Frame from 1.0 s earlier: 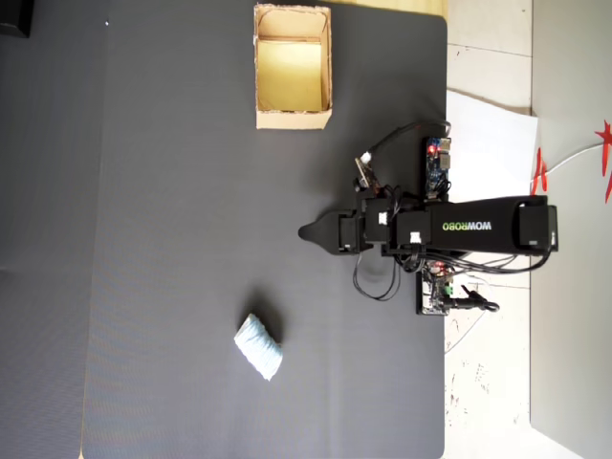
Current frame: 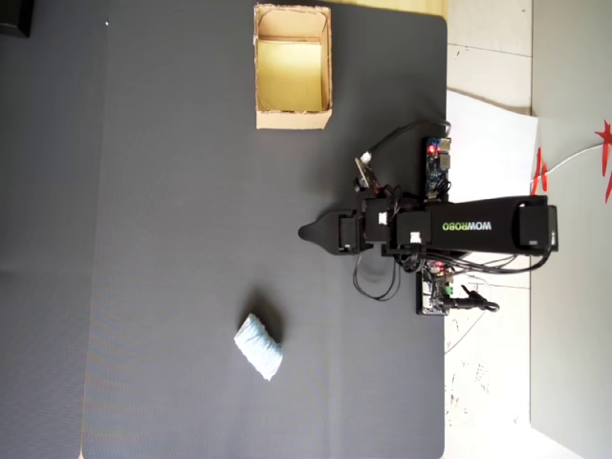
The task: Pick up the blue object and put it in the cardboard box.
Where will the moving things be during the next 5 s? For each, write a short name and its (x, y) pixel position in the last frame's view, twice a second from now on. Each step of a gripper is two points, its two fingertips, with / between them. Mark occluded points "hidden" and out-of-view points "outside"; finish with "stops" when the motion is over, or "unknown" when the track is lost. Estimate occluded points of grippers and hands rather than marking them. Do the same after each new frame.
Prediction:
black robot gripper: (299, 232)/(306, 232) (299, 232)/(306, 232) (299, 232)/(306, 232) (299, 232)/(306, 232) (299, 232)/(306, 232) (303, 257)/(311, 249) (307, 282)/(316, 267) (307, 308)/(318, 285) (289, 333)/(304, 303) (257, 345)/(281, 323) (241, 354)/(268, 333)

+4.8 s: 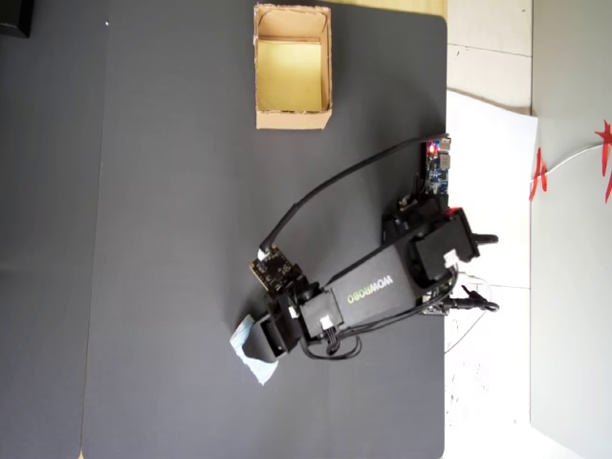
light blue spool of yarn: (254, 349) (252, 352) (259, 345) (261, 301) (257, 201) (287, 96) (287, 75) (293, 55) stops
black robot gripper: (244, 352)/(271, 331) (236, 358)/(264, 337) (244, 346)/(266, 331) (249, 293)/(268, 292) (249, 185)/(267, 198) (288, 75)/(294, 107) (301, 42)/(299, 86) (301, 55)/(302, 100) (299, 121)/(303, 148) (298, 198)/(304, 205) (299, 215)/(305, 218)

